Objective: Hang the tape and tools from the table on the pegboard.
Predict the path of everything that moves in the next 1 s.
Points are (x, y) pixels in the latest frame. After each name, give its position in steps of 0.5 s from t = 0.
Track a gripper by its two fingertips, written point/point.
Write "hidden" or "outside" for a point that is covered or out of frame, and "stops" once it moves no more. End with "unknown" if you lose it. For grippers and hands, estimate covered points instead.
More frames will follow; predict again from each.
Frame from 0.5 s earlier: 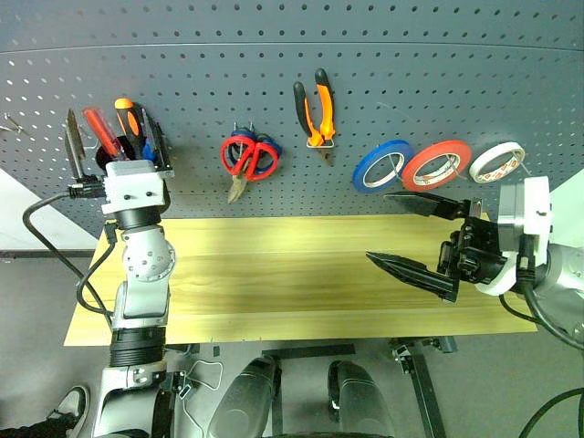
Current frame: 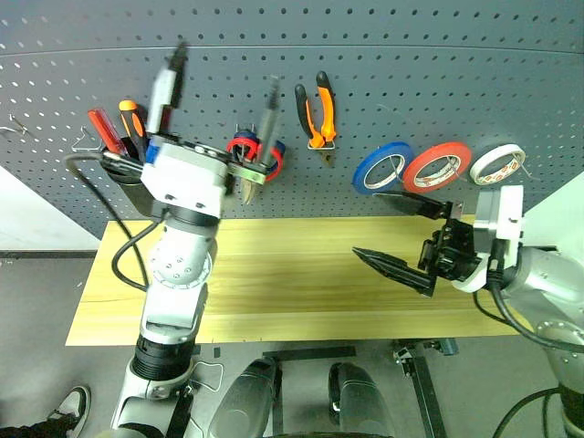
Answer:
red-handled scissors: (253, 166) (255, 183) (252, 200)
left gripper: (183, 41)/(276, 78) (279, 240)/(308, 266) (230, 314)/(256, 333)
right gripper: (352, 248)/(372, 194) (336, 290)/(367, 256) (370, 341)/(406, 329)

